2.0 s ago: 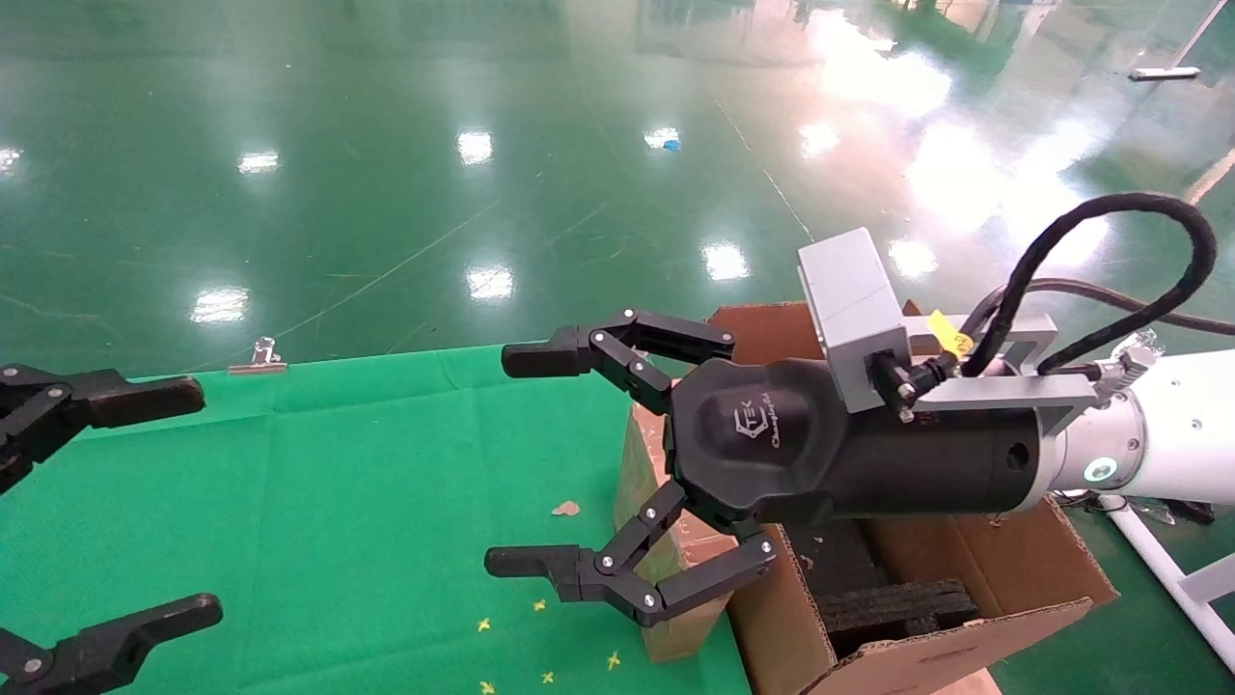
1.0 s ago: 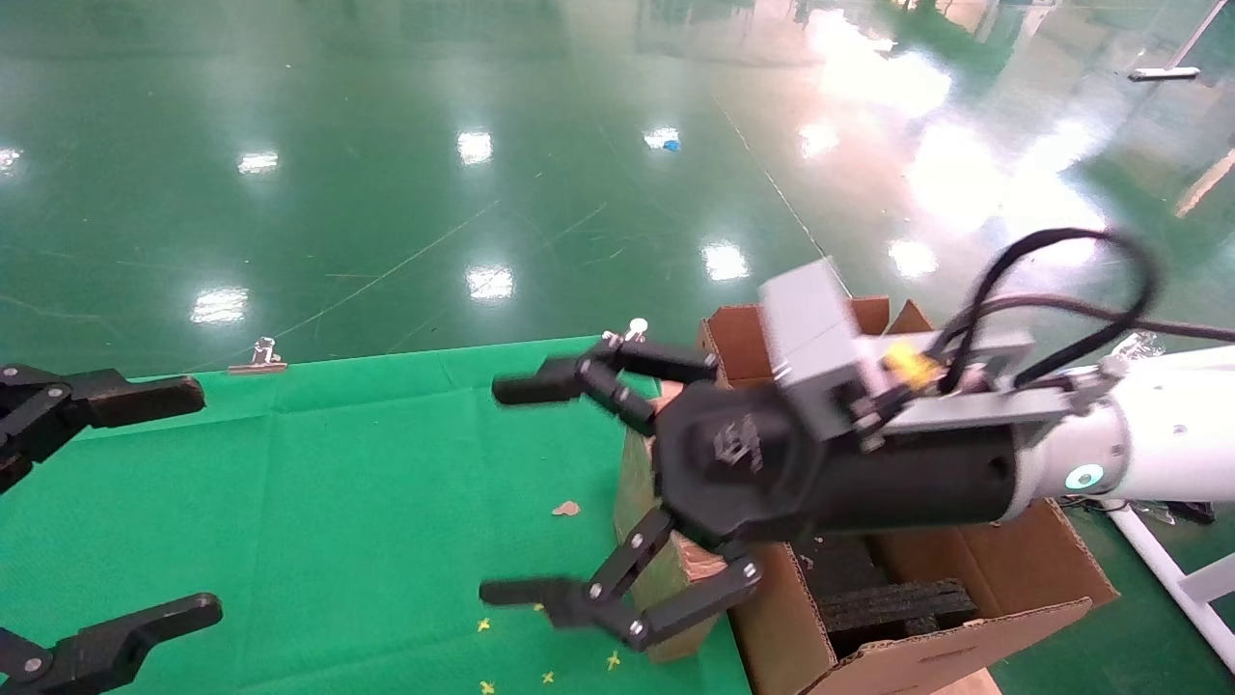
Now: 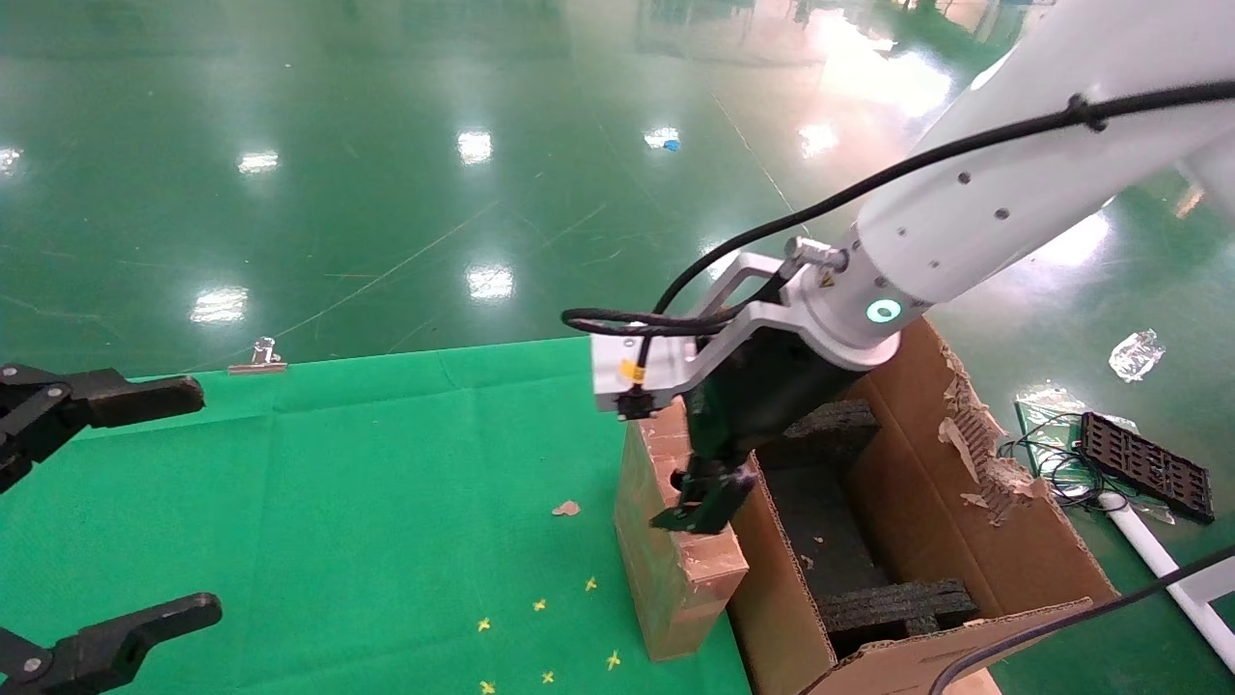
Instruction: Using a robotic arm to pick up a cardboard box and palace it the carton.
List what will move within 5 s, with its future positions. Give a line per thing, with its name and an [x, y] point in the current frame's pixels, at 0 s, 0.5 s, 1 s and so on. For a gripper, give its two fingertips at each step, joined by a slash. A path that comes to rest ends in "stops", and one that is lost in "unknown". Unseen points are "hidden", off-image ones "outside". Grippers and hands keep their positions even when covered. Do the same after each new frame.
small brown cardboard box: [679, 529] [679, 529] [679, 529] [679, 529] [679, 529] [684, 527] [676, 507] [673, 393] [884, 261] [943, 388] [955, 450]
robot's right gripper: [640, 537]/[626, 443] [676, 551]/[659, 459] [655, 512]/[681, 435] [638, 516]/[692, 468] [642, 537]/[697, 490] [653, 547]/[698, 508] [660, 526]/[683, 506] [680, 317]/[692, 309] [883, 282]/[895, 278] [940, 409]/[952, 406] [962, 456]/[975, 454]

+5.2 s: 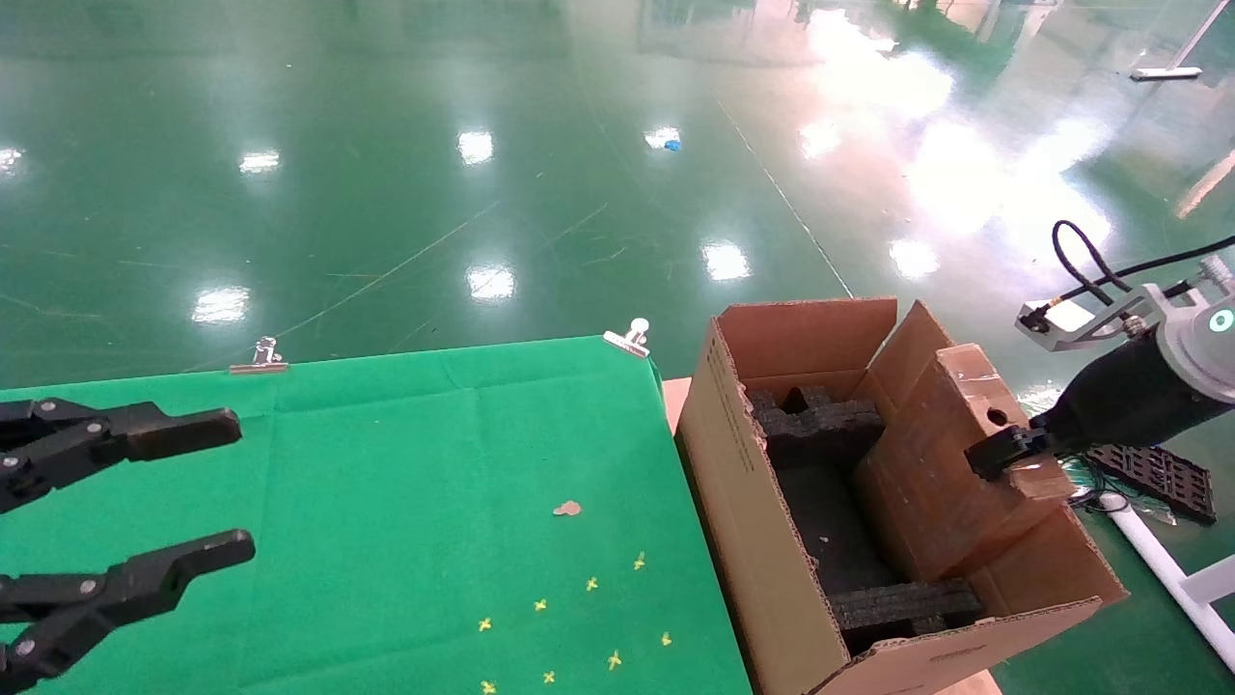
small brown cardboard box: [957, 465] [941, 479] [924, 492] [908, 507] [891, 526] [880, 539] stops
robot's right gripper: [962, 464]/[975, 461] [932, 489]/[944, 487] [908, 512]/[919, 510] [919, 509]/[935, 505] [909, 499]/[943, 490] [873, 382]/[924, 363] [856, 251]/[913, 222] [756, 269]/[802, 234] [624, 334]/[661, 286] [532, 392]/[562, 319] [481, 475]/[501, 349]

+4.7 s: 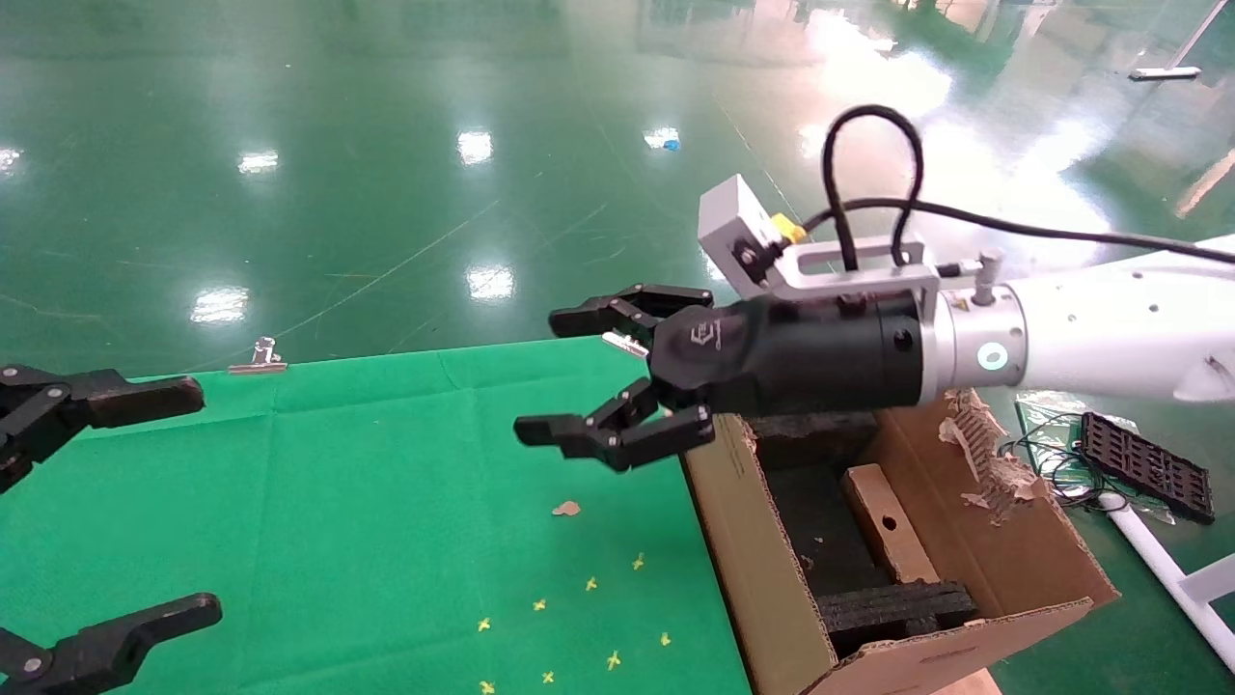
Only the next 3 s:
robot's right gripper: [506, 420]/[533, 330] [473, 522]/[489, 367] [472, 560]/[484, 383] [472, 548]/[486, 377] stops

